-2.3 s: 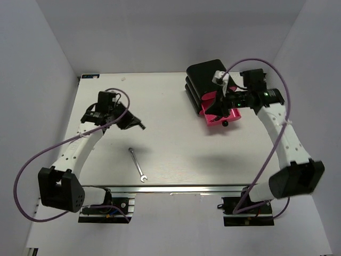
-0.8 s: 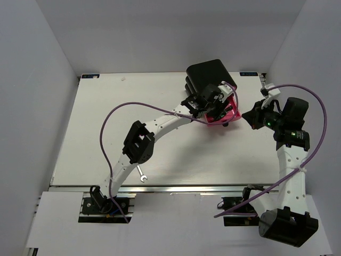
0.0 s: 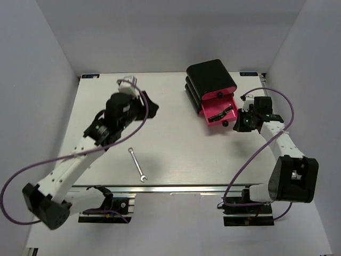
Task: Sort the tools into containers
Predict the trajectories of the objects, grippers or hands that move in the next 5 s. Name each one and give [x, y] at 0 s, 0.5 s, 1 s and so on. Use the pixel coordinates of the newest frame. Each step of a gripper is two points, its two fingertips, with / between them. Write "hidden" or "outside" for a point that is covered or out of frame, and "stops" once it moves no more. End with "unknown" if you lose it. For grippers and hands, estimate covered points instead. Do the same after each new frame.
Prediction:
pink drawer with black knob: [220, 110] [217, 103] [214, 96] [212, 92] stops
pink drawer with black knob: [211, 98] [211, 98] [211, 98] [211, 98] [210, 97] [209, 96] [209, 96] [209, 96] [210, 101] [212, 110] [213, 115]
robot's left gripper: [147, 107]/[158, 106] [145, 132]/[154, 129] [146, 133]/[155, 130] [146, 135]/[156, 131] [144, 141]/[154, 138] [142, 144]/[152, 140] [138, 153]/[148, 148] [137, 154]/[147, 148] [137, 154]/[147, 149] [133, 162]/[143, 156] [131, 169]/[141, 164]
robot's right gripper: [234, 128]/[234, 128] [230, 122]/[230, 122] [222, 105]/[222, 105] [216, 105]/[218, 106] [212, 110]/[217, 113] [210, 111]/[211, 112] [209, 114]/[214, 117] [209, 106]/[213, 111] [210, 108]/[213, 110] [215, 124]/[218, 127] [215, 131]/[218, 133]

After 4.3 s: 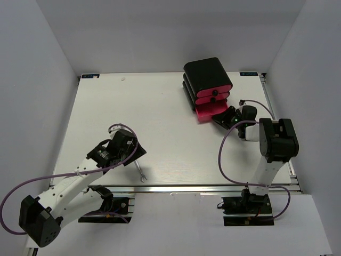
silver wrench: [137, 165] [137, 165] [137, 165] [138, 164] [141, 163] [150, 157] [175, 138] [203, 124] [211, 114] [213, 109] [214, 112]
pink drawer with black knob: [212, 107] [213, 113] [214, 118] stops
robot's left gripper: [135, 158]/[145, 152] [132, 167]/[142, 161] [131, 169]/[141, 164] [131, 167]/[140, 163] [139, 159]/[140, 159] [149, 152]/[150, 152] [170, 135]/[171, 135] [204, 121]/[205, 122] [212, 113]/[213, 114] [215, 105]/[216, 106] [215, 112]/[216, 113]
robot's right gripper: [213, 117]/[216, 120] [216, 128]/[218, 130] [215, 131]/[218, 133] [216, 132]/[221, 136] [218, 132]/[224, 135] [218, 137]/[225, 137] [222, 134]/[228, 133] [227, 131]/[234, 131] stops

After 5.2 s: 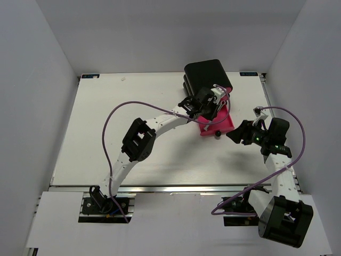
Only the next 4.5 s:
silver wrench: [215, 116] [212, 117] [208, 116] [208, 114] [206, 106] hidden hidden hidden hidden hidden
pink drawer with black knob: [214, 120] [214, 120] [214, 120] [214, 118] [211, 108] [208, 100] [208, 100] [208, 99] stops
robot's left gripper: [215, 114]/[216, 115] [214, 113]/[216, 114] [176, 100]/[185, 103] [144, 131]/[155, 130] [141, 135]/[152, 132] [140, 136]/[151, 133] [140, 136]/[151, 133] [140, 137]/[151, 135] [139, 139]/[151, 136] [139, 136]/[154, 133]
robot's right gripper: [227, 133]/[234, 133] [227, 134]/[234, 133] [231, 135]/[231, 135] [224, 131]/[224, 131] [217, 114]/[217, 114] [214, 108]/[214, 108] [218, 115]/[218, 115] [215, 110]/[216, 111] [214, 107]/[215, 108] [215, 116]/[227, 110]

